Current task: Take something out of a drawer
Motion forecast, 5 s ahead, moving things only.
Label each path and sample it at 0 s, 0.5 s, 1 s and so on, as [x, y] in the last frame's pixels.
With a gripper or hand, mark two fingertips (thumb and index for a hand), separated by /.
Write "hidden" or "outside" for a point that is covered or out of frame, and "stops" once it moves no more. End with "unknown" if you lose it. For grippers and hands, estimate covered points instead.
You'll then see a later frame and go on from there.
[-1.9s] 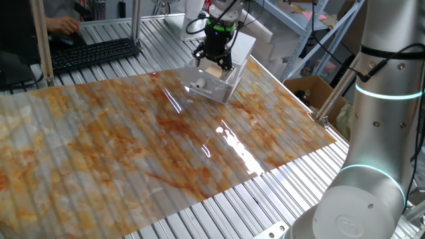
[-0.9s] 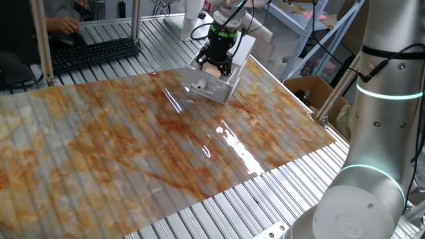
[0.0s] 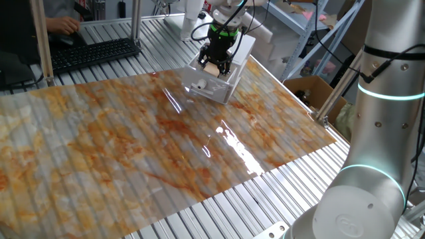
wooden block: [210, 74] [213, 70] [215, 67] [216, 66] [216, 66] [215, 66] [214, 65] [213, 62] stops
gripper: [203, 73]/[217, 79] [206, 69]/[220, 76] [208, 67]/[222, 73] [209, 65]/[224, 71] [210, 61]/[225, 67] [208, 62]/[224, 68] [207, 63]/[222, 69] [205, 61]/[221, 66] stops

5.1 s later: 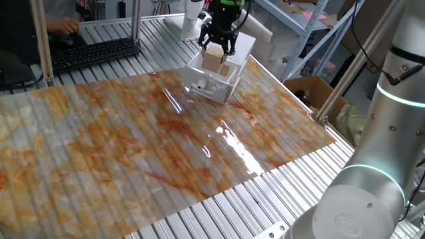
wooden block: [212, 60] [213, 60] [213, 59] [213, 59] [210, 62] [203, 72] [197, 82] [193, 96] [190, 102] [187, 110] [186, 116]
gripper: [204, 57]/[220, 63] [205, 59]/[221, 63] [204, 59]/[221, 61] [205, 60]/[220, 61] [199, 65]/[216, 65] [191, 75]/[208, 74] [185, 86]/[202, 85] [181, 98]/[198, 96] [179, 105]/[195, 103] [178, 111]/[194, 109] [177, 117]/[193, 115]

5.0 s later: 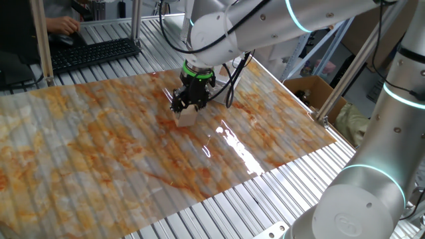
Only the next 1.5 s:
wooden block: [186, 116] [187, 118] [189, 130] [190, 132]
human hand: [75, 24]/[79, 29] [76, 23]/[80, 29] [79, 20]/[82, 26] [99, 27]/[108, 32]

